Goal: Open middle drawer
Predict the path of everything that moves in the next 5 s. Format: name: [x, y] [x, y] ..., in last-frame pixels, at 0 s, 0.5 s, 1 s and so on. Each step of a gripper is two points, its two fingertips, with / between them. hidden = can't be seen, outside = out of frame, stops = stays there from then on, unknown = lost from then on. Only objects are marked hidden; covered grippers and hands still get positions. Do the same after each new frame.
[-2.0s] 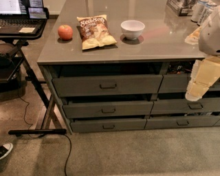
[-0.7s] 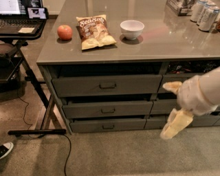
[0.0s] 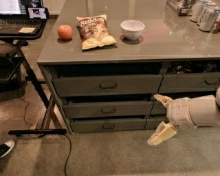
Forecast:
robot gripper: [155, 96]/[150, 143] [154, 96]/[148, 142] [152, 95]/[147, 136] [152, 95]/[146, 130] [149, 96]/[143, 128] [147, 96]/[139, 125] [147, 96]/[136, 122] [144, 95]/[132, 119] [140, 96]/[130, 118] [137, 96]/[127, 117] [135, 98]/[127, 115]

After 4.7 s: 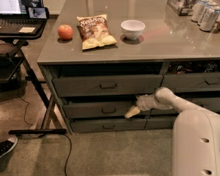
gray drawer with handle: [108, 108] [108, 109] [108, 110] [108, 111] [108, 113] [108, 114] [108, 114] [108, 116] [109, 120] [109, 123] [109, 126]
robot gripper: [136, 96]/[126, 116] [134, 99]/[127, 115] [132, 102]/[127, 113] [131, 104]/[128, 113] [130, 108]/[129, 116] [132, 107]/[129, 125] [134, 108]/[132, 130] [134, 111]/[135, 133] [135, 119]/[136, 130] [136, 122]/[138, 126] [136, 122]/[138, 124]

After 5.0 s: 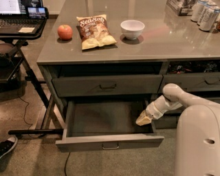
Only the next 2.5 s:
robot gripper: [136, 122]/[138, 124] [135, 121]/[136, 124] [132, 123]/[134, 125] [131, 126]/[132, 128] [131, 127]/[132, 132] [131, 128]/[131, 135]

